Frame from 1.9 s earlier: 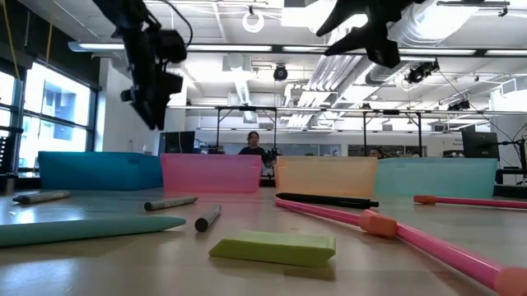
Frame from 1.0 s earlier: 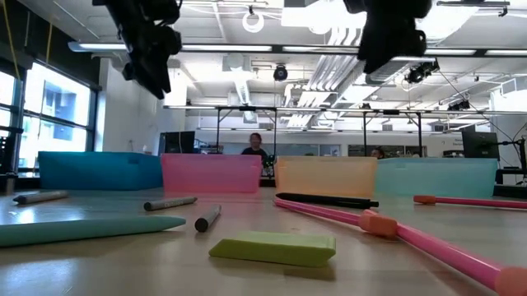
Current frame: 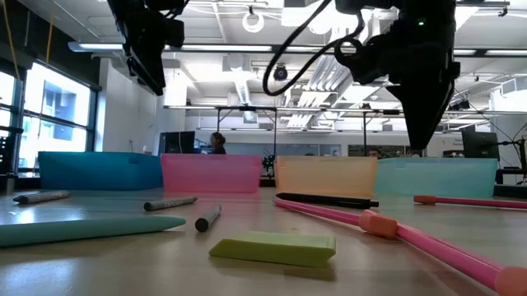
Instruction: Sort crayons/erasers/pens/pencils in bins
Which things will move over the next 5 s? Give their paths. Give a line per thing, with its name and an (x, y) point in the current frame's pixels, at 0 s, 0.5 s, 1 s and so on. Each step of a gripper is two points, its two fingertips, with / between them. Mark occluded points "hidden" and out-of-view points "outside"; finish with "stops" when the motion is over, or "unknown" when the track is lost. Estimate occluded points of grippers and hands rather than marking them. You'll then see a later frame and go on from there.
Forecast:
pink pencil with orange eraser cap: (483, 202) (483, 202) (483, 202) (483, 202) (483, 202) (483, 202) (482, 201) (482, 200) (455, 175) (359, 139) (270, 113)
robot's right gripper: (418, 150)/(422, 148) (437, 150)/(436, 146) (425, 165)/(427, 165) (415, 171)/(420, 171) (419, 183)/(428, 183) (423, 198)/(432, 197) (432, 214)/(438, 211) (433, 212)/(434, 211) (374, 163)/(375, 162) (310, 115)/(311, 115) (255, 81)/(256, 81)

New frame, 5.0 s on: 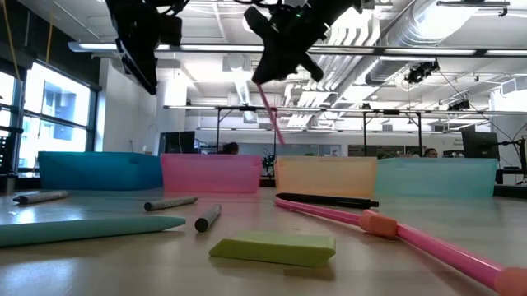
pink pencil with orange eraser cap: (270, 113) (261, 124) (252, 135) (245, 144) hidden hidden hidden hidden hidden hidden hidden
robot's left gripper: (154, 94)/(154, 85) (155, 94)/(156, 85) (155, 94)/(156, 85) (156, 94)/(156, 86) (156, 94)/(157, 85) (155, 94)/(155, 86) (148, 95)/(151, 86) (147, 93)/(155, 83) (156, 87)/(170, 76) (199, 56)/(215, 35) (245, 7)/outside
robot's right gripper: (255, 81)/(256, 81) (244, 71)/(245, 72) (233, 108)/(234, 108) (242, 119)/(243, 120) (245, 126)/(247, 127) (244, 123)/(251, 128) (274, 106)/(280, 110) (308, 121)/(312, 124) (328, 102)/(331, 105) (335, 94)/(338, 95) (346, 98)/(346, 99)

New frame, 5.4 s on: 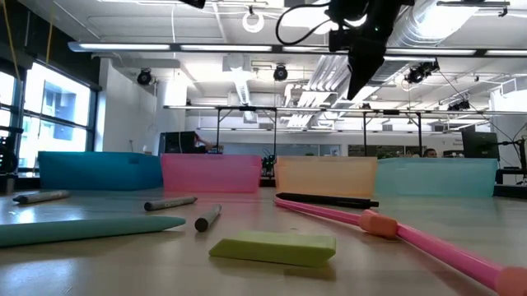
gray marker: (170, 203) (170, 203) (170, 203) (170, 203) (170, 203) (170, 203) (182, 203) (224, 156) hidden hidden hidden
robot's left gripper: outside (237, 36)/(257, 15) (208, 105)/(234, 94) (165, 144)/(194, 143) (148, 181)/(178, 185) (147, 206)/(174, 212) (169, 209)/(171, 210) (206, 167)/(207, 167) (289, 71)/(290, 71) (330, 15)/(331, 15) (334, 8)/(334, 8)
robot's right gripper: (350, 100)/(350, 101) (351, 100)/(351, 101) (351, 100)/(351, 101) (351, 101)/(352, 102) (352, 101)/(352, 102) (353, 101)/(353, 102) (367, 91)/(366, 91) (373, 55)/(370, 62) (368, 40)/(366, 49) (358, 13)/(352, 25) outside/(337, 5)

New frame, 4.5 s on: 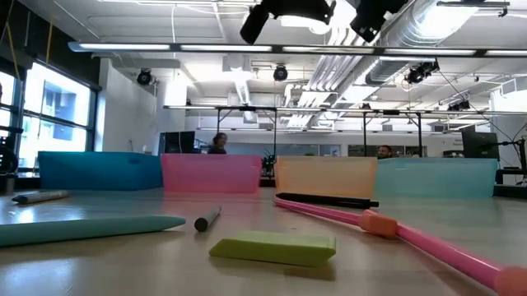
gray marker: hidden hidden hidden hidden (333, 14) (336, 65) (333, 119) hidden hidden hidden hidden
robot's left gripper: (330, 15)/(331, 15) (334, 8)/(334, 8) (332, 11)/(332, 10) (331, 12)/(331, 12) (323, 25)/(331, 16) (305, 54)/(318, 42) (267, 85)/(281, 76) (226, 90)/(240, 82) (188, 80)/(198, 66) (133, 91)/(145, 75) outside
robot's right gripper: (358, 13)/(352, 25) outside/(337, 5) outside/(329, 2) outside (332, 0)/(332, 1) (333, 56)/(333, 57) (325, 105)/(325, 105) (328, 152)/(328, 152) (330, 160)/(330, 160) (335, 157)/(337, 158) (340, 151)/(342, 152)

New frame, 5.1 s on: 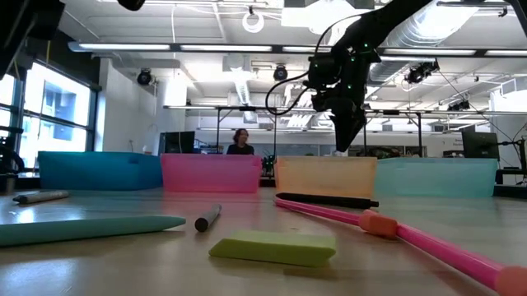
teal pen: (79, 229) (79, 229) (80, 229) (81, 229) (74, 223) (89, 198) (174, 147) (207, 185) (211, 197) stops
robot's left gripper: outside outside outside outside outside outside (114, 148)/(114, 147) (205, 89)/(205, 88) (214, 101)/(219, 98) (201, 148)/(219, 145) (189, 181)/(206, 184)
robot's right gripper: (339, 151)/(342, 152) (337, 151)/(340, 152) (336, 150)/(339, 151) (343, 151)/(345, 152) (350, 127)/(353, 128) (352, 100)/(353, 104) (363, 96)/(361, 100) (367, 92)/(364, 98) stops

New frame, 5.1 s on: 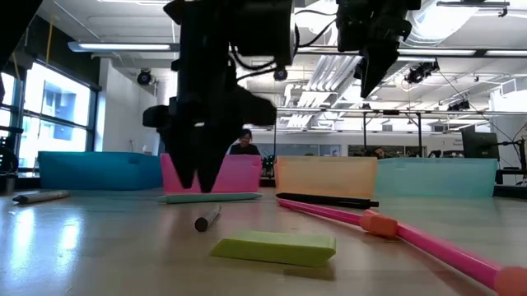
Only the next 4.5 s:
teal pen: (211, 197) (211, 197) (218, 198) (234, 187) (234, 188) (229, 198) (229, 198) (229, 198) (228, 198) (222, 197)
robot's left gripper: (187, 186)/(203, 189) (176, 208)/(188, 213) (185, 211)/(186, 211) (208, 178)/(208, 178) (211, 155)/(211, 155) (215, 160)/(222, 157) (244, 165)/(257, 161) (233, 187)/(244, 187) (220, 203)/(227, 205) (216, 206)/(216, 207)
robot's right gripper: (368, 92)/(365, 97) (381, 91)/(378, 98) (388, 64)/(385, 71) (389, 46)/(385, 55) (387, 41)/(383, 52) stops

